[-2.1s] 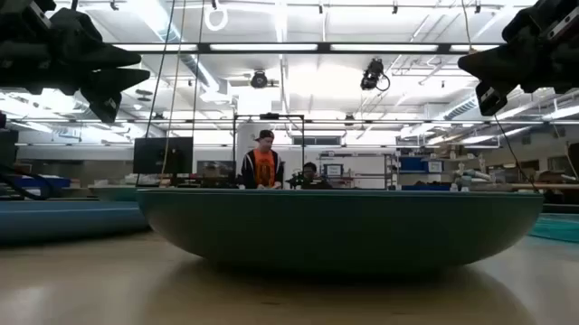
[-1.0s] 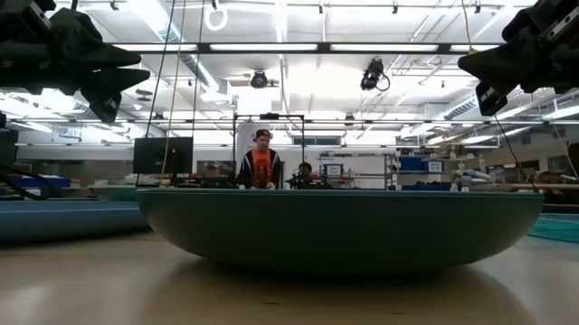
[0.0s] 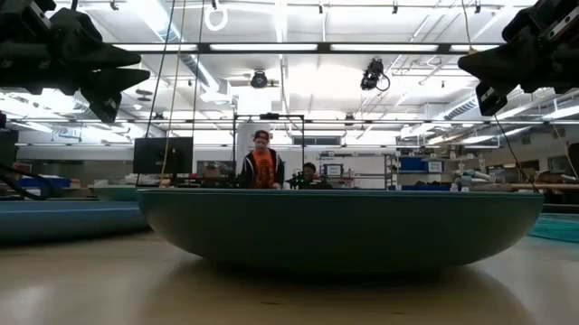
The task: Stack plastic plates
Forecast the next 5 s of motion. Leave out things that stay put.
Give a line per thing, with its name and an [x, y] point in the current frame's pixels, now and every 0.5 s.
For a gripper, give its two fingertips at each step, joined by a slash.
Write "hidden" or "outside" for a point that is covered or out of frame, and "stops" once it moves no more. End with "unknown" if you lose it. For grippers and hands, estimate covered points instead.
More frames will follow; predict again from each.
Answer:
large green plastic plate: [157, 196] [157, 196] [157, 196] [157, 196] [157, 196] [157, 196] [157, 196] [157, 196] [157, 196] [160, 187] [159, 166]
robot's left gripper: [147, 75]/[139, 61] [151, 55]/[144, 39] [149, 32]/[141, 17] [151, 57]/[144, 42] [165, 101]/[164, 90] [173, 136]/[175, 130] [183, 169]/[186, 167] [186, 192]/[188, 194] [174, 202]/[174, 205] [166, 200]/[166, 201] [166, 158]/[166, 158]
robot's right gripper: [460, 66]/[460, 66] [460, 66]/[460, 66] [460, 66]/[460, 66] [455, 47]/[455, 47] [451, 38]/[451, 39] [435, 74]/[435, 74] [421, 94]/[421, 94] [404, 97]/[404, 98] [393, 107]/[393, 107] [394, 106]/[394, 106] [392, 99]/[391, 100]

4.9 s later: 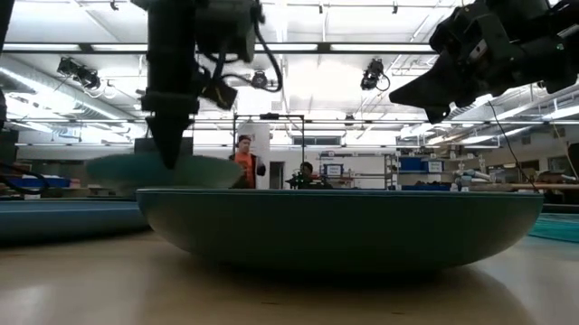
large green plastic plate: [164, 174] [126, 140] [51, 147] [46, 182] [47, 188] [49, 193] [49, 193] [49, 193] [47, 193] stops
robot's left gripper: [169, 167]/[169, 167] [123, 121]/[123, 121] outside outside outside outside [42, 175]/[17, 190] [76, 189]/[74, 193] [49, 218]/[52, 217] [51, 169]/[51, 162] [114, 144]/[105, 138]
robot's right gripper: [392, 99]/[391, 99] [392, 102]/[392, 102] [381, 99]/[381, 99] [377, 97]/[377, 97] [377, 96]/[377, 96] [379, 95]/[379, 95] [380, 93]/[380, 93] [379, 92]/[379, 92] [380, 92]/[380, 93] [381, 90]/[381, 90] [381, 103]/[380, 103]

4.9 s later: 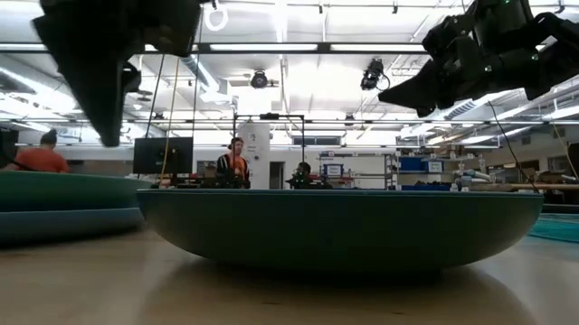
small green plastic plate: [340, 231] [340, 231] [340, 231] [340, 231] [334, 230] [332, 213] [320, 156] [273, 84] [199, 54] [150, 37] [112, 41]
robot's left gripper: [110, 146]/[105, 137] [154, 140]/[133, 133] [179, 140]/[125, 146] [182, 168]/[118, 180] [171, 229]/[123, 242] [165, 226]/[160, 228] [184, 157]/[180, 158] [174, 77]/[170, 77] [98, 45]/[94, 45] [55, 13]/[51, 12] outside
robot's right gripper: [380, 100]/[380, 100] [382, 109]/[382, 109] [383, 112]/[383, 113] [385, 116]/[385, 116] [385, 116]/[385, 116] [385, 115]/[385, 115] stops

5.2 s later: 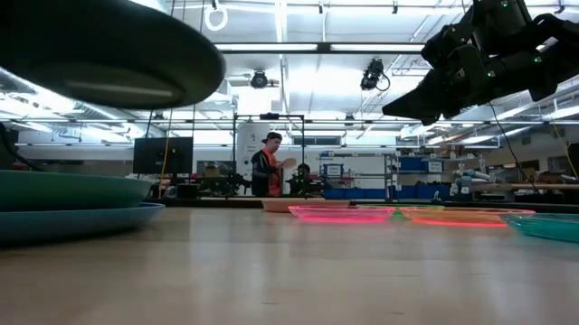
small green plastic plate: [95, 50] [68, 98] [42, 146] [38, 161] hidden hidden hidden hidden hidden hidden hidden
robot's left gripper: outside outside outside outside outside [34, 127]/outside [173, 132]/[152, 126] [263, 135]/[251, 135] [274, 149]/[269, 150] [273, 178]/[269, 181] [274, 183]/[271, 186]
robot's right gripper: [384, 111]/[384, 112] [384, 111]/[384, 111] [385, 112]/[384, 112] [385, 113]/[385, 113] [385, 113]/[385, 113] [385, 113]/[385, 113] [385, 114]/[385, 114] [395, 101]/[394, 102] [407, 97]/[406, 97] [416, 106]/[416, 106] [416, 107]/[416, 107]

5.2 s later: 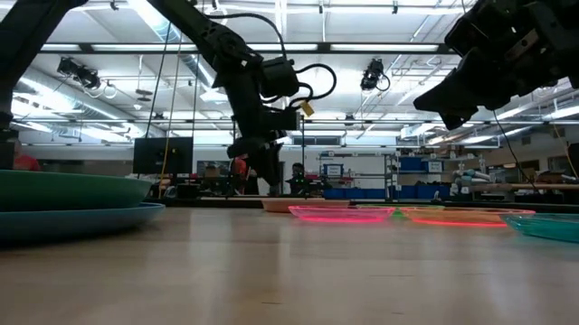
peach plastic plate: [306, 205] [306, 205] [294, 203] [286, 193] [275, 172] [243, 156] [185, 149] [106, 139] hidden hidden hidden
robot's left gripper: [279, 183]/[275, 186] [272, 199]/[267, 203] [263, 211]/[260, 213] [262, 204]/[262, 205] [256, 172]/[255, 172] [223, 149]/[222, 149] [180, 139]/[180, 139] [119, 123]/[118, 123] [28, 104]/[27, 103] outside outside
robot's right gripper: [416, 108]/[416, 108] [419, 111]/[419, 111] [420, 110]/[420, 111] [420, 111]/[420, 111] [418, 111]/[418, 111] [405, 105]/[405, 105] [392, 91]/[392, 91] [382, 76]/[382, 76] [376, 69]/[376, 69] stops

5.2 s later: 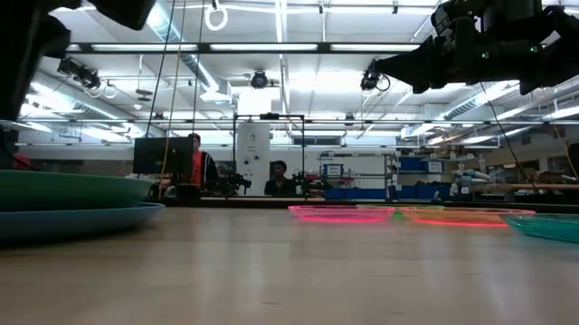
translucent pink plate: [342, 213] [342, 213] [342, 213] [342, 213] [342, 213] [342, 213] [342, 213] [329, 209] [296, 199] [255, 164] [231, 143]
robot's left gripper: [4, 116]/outside [96, 126]/[94, 114] [175, 135]/[175, 125] [246, 134]/[245, 129] [297, 175]/[294, 177] [313, 194]/[308, 202] [307, 211]/[300, 217] [303, 219]/[302, 220] [273, 192]/[273, 192] [236, 143]/[236, 143] [177, 104]/[177, 104]
robot's right gripper: [376, 67]/[376, 67] [376, 72]/[376, 72] [383, 86]/[383, 86] [398, 93]/[398, 94] [415, 104]/[414, 105] [429, 109]/[429, 109] [433, 108]/[433, 108] [432, 109]/[431, 109] [428, 107]/[428, 107] [401, 88]/[401, 88] [380, 70]/[380, 70]

